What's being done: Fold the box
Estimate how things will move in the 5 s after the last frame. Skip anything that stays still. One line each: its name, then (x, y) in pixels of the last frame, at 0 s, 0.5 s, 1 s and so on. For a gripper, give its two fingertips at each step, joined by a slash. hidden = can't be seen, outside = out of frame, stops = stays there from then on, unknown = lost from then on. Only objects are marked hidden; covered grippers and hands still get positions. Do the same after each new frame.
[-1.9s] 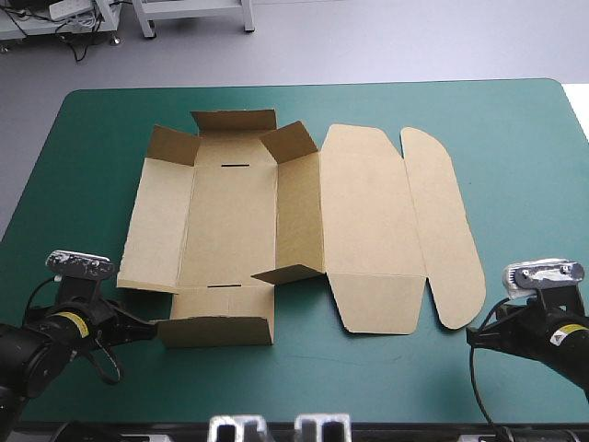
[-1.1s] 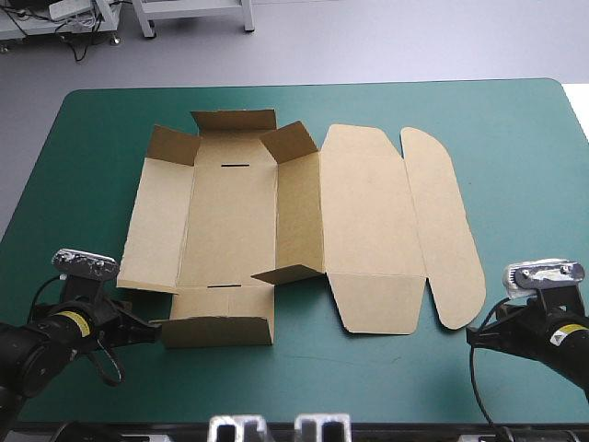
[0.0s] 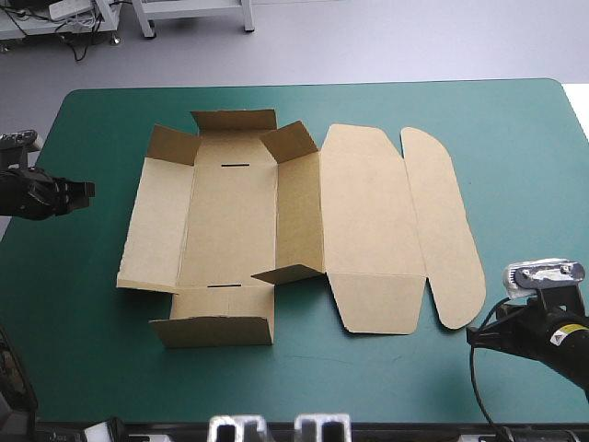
brown cardboard box: (300, 227) (300, 227) (300, 227) (301, 227) (320, 248) (342, 250) (329, 262) (290, 278) (293, 261) (292, 256) (294, 252)
left gripper: (89, 203)/(87, 199) (124, 221)/(122, 224) (145, 229)/(142, 233) (166, 238)/(162, 242) (187, 238)/(182, 243) (209, 194)/(204, 193) (233, 159)/(229, 152) (253, 156)/(251, 148) (259, 150)/(258, 142) (262, 146)/(260, 139) (261, 143)/(259, 136)
right gripper: (495, 314)/(500, 308) (495, 314)/(500, 308) (496, 314)/(500, 308) (496, 314)/(501, 308) (496, 314)/(501, 308) (496, 307)/(500, 300) (495, 274)/(499, 266) (478, 197)/(481, 190) (436, 126)/(438, 121) (414, 111)/(416, 105) (402, 132)/(404, 127)

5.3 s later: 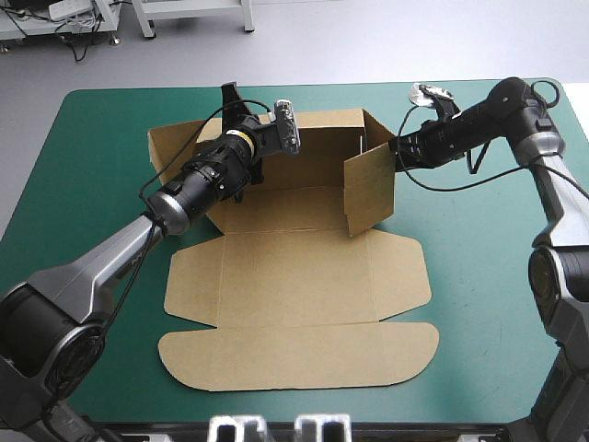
brown cardboard box: (294, 251) (294, 252) (294, 254) (294, 253) (294, 252) (298, 253) (314, 256) (333, 258) (333, 259) (330, 258) (328, 258)
left gripper: (260, 143)/(258, 135) (262, 145)/(261, 137) (264, 146)/(262, 139) (268, 144)/(266, 136) (271, 142)/(269, 135) (273, 143)/(271, 136) (283, 150)/(280, 142) (294, 158)/(291, 151) (292, 158)/(290, 151) (284, 151)/(283, 144) (282, 149)/(281, 142)
right gripper: (387, 148)/(388, 143) (386, 170)/(386, 165) (380, 188)/(381, 182) (363, 191)/(374, 177) (349, 193)/(368, 174) (348, 192)/(366, 176) (352, 187)/(371, 175) (357, 192)/(373, 181) (393, 141)/(403, 130) (424, 114)/(429, 107) (409, 140)/(411, 134)

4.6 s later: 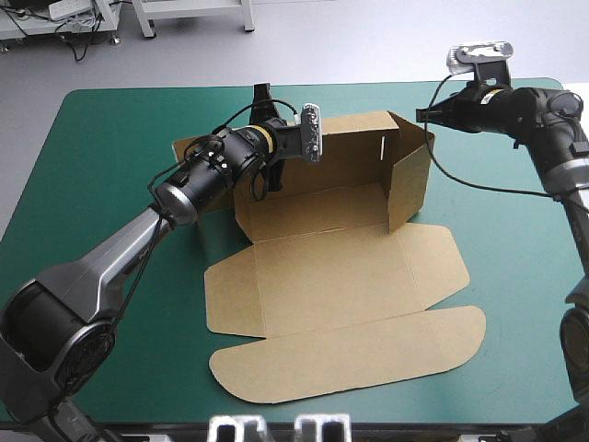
brown cardboard box: (329, 258) (328, 259) (328, 259) (327, 259) (327, 258) (327, 256) (326, 257) (327, 261) (331, 269) (354, 284) (379, 295)
left gripper: (283, 149)/(282, 142) (282, 149)/(281, 142) (282, 150)/(281, 143) (282, 151)/(281, 143) (285, 148)/(284, 141) (287, 146)/(285, 138) (286, 146)/(285, 139) (293, 158)/(289, 141) (315, 188)/(304, 145) (263, 176)/(236, 124) (154, 158)/(120, 118)
right gripper: (427, 116)/(430, 110) (406, 145)/(407, 139) (394, 169)/(394, 163) (389, 188)/(400, 176) (381, 189)/(400, 169) (372, 183)/(398, 160) (371, 173)/(396, 157) (376, 162)/(393, 158) (375, 160)/(392, 156) (399, 164)/(415, 160) (429, 170)/(444, 167)

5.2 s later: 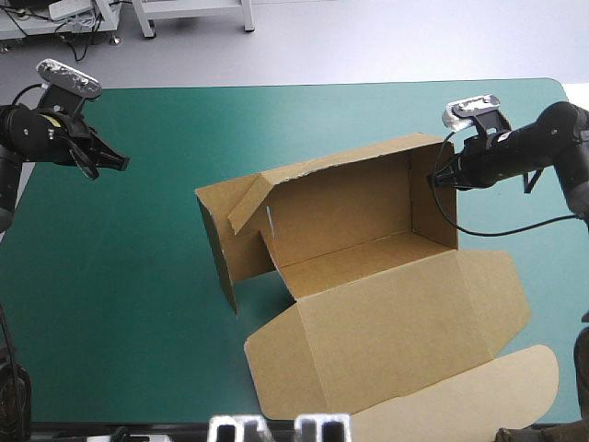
brown cardboard box: (385, 296) (386, 300) (386, 303) (381, 303) (376, 304) (362, 255) (352, 223) (347, 210) (343, 209) (331, 204) (326, 207)
left gripper: (110, 157)/(78, 126) (118, 160)/(85, 128) (125, 164)/(92, 132) (128, 175)/(99, 146) (131, 186)/(107, 160) (130, 174)/(114, 158) (147, 168)/(143, 148) (184, 160)/(183, 144) (231, 150)/(229, 142) (238, 147)/(234, 137) (249, 141)/(231, 126)
right gripper: (438, 172)/(453, 169) (416, 169)/(432, 165) (397, 170)/(414, 166) (397, 195)/(413, 189) (397, 219)/(412, 213) (416, 168)/(432, 164) (432, 130)/(445, 127) (435, 117)/(448, 114) (407, 121)/(422, 118) (392, 115)/(406, 112) (386, 115)/(402, 113)

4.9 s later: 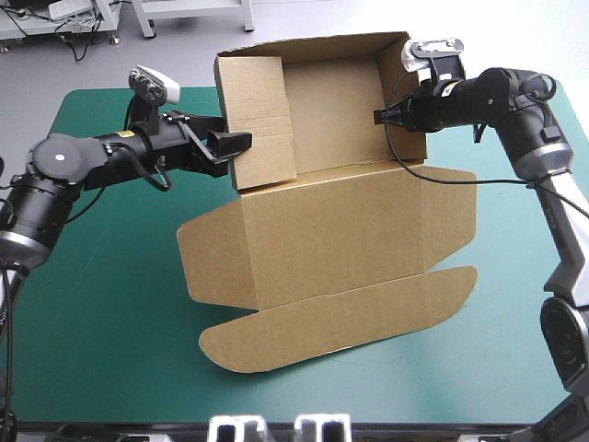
brown cardboard box: (327, 204) (321, 220) (314, 246) (306, 273) (311, 277) stops
left gripper: (251, 140)/(234, 123) (239, 145)/(218, 137) (232, 165)/(213, 162) (237, 191)/(221, 188) (251, 197)/(237, 194) (258, 199)/(243, 196) (243, 196)/(214, 187) (225, 175)/(185, 161) (176, 169)/(127, 152) (108, 177)/(49, 157) (108, 246)/(48, 224)
right gripper: (389, 114)/(405, 111) (370, 122)/(385, 119) (365, 149)/(380, 146) (371, 187)/(385, 185) (379, 197)/(392, 197) (381, 201)/(395, 199) (367, 203)/(401, 198) (356, 175)/(407, 167) (355, 160)/(409, 149) (357, 159)/(409, 146) (357, 189)/(377, 184)

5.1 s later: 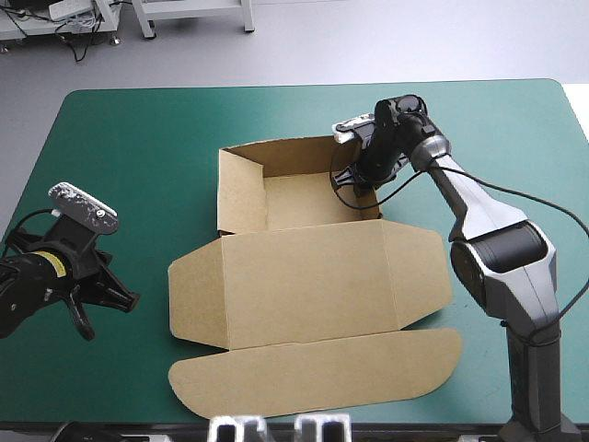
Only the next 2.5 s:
brown cardboard box: (312, 278) (391, 225) (449, 225) (498, 226) stops
left gripper: (110, 257)/(50, 234) (111, 258)/(49, 234) (112, 258)/(49, 234) (112, 258)/(49, 234) (115, 260)/(52, 236) (127, 269)/(66, 244)
right gripper: (357, 193)/(372, 190) (442, 149)/(456, 147) (514, 155)/(528, 156) (575, 160)/(587, 165) outside (539, 66)/(583, 64)

